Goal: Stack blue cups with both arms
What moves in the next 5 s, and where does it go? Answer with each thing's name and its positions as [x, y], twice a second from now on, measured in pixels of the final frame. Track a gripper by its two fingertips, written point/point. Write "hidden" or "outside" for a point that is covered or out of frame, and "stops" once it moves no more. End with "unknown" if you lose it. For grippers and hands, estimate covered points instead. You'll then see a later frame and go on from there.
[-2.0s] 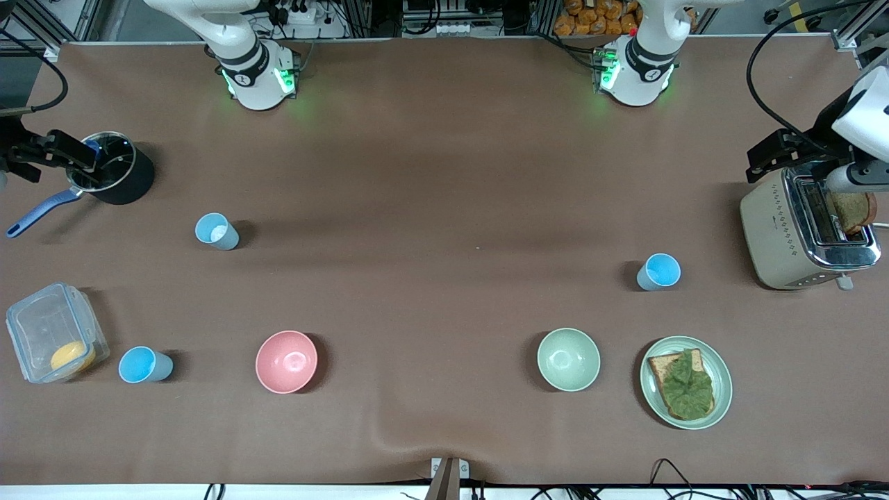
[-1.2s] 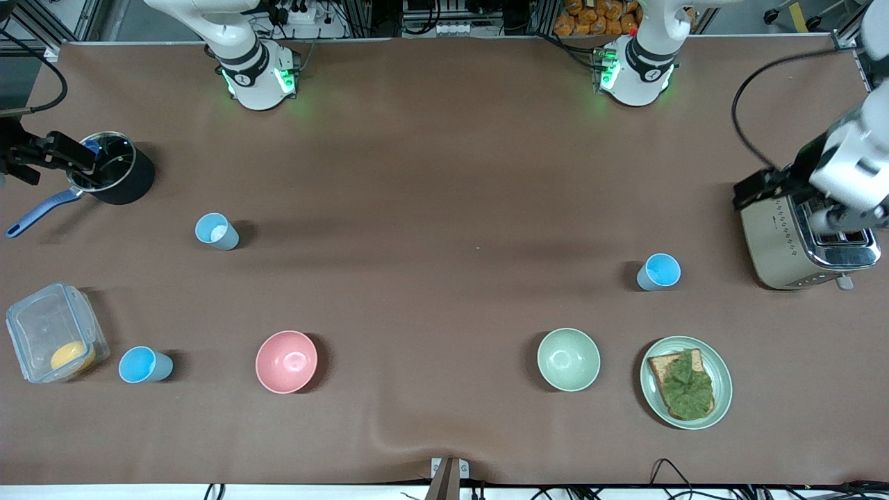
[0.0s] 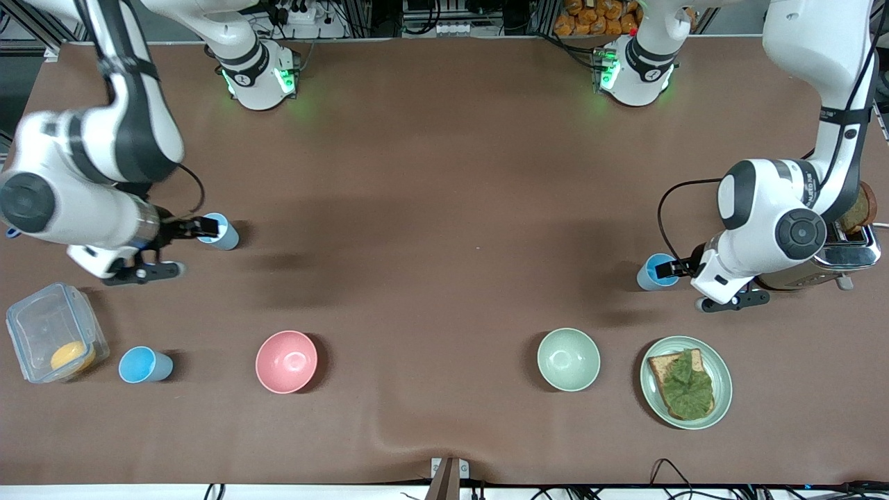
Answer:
pale blue cup: [217, 232] [217, 232] [217, 232] [218, 232] [224, 234] [225, 236] hidden hidden hidden hidden [404, 246]
bright blue cup: [658, 272] [658, 272] [658, 272] [658, 272] [666, 272] [688, 264] [664, 256] [639, 248] [616, 241] [597, 236] [531, 231]
robot's left gripper: [662, 275]/[700, 268] [656, 274]/[693, 268] [654, 272]/[683, 267] [663, 270]/[667, 269] [676, 272]/[678, 272] [707, 266]/[708, 266] [666, 260]/[668, 259] [635, 244]/[636, 243] [630, 237]/[631, 237] [618, 233]/[619, 232] [545, 225]/[546, 224]
robot's right gripper: [170, 239]/[214, 233] [206, 236]/[244, 231] [212, 227]/[248, 222] [220, 228]/[246, 225] [230, 231]/[231, 230] [234, 234]/[235, 233] [332, 234]/[333, 234] [405, 242]/[406, 242] [414, 241]/[417, 241] [405, 243]/[435, 248] [342, 252]/[384, 258]

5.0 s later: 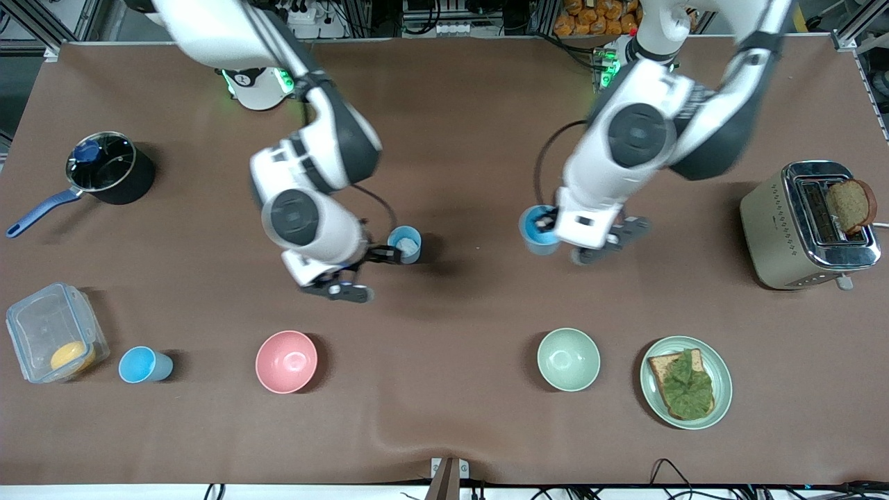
bright blue cup: [540, 231] [437, 233] [404, 224] [401, 229] [402, 235] stops
robot's left gripper: [555, 225]/[556, 224] [446, 225]/[448, 224] [416, 217]/[417, 216] [412, 223]/[414, 222] [407, 228]/[414, 224] [408, 250]/[440, 227] [550, 261]/[594, 242] [674, 253]/[726, 245] [716, 234]/[772, 226] [732, 217]/[792, 213] [734, 200]/[795, 200]
robot's right gripper: [351, 252]/[392, 259] [246, 252]/[290, 255] [114, 226]/[161, 231] [47, 200]/[103, 207] stops

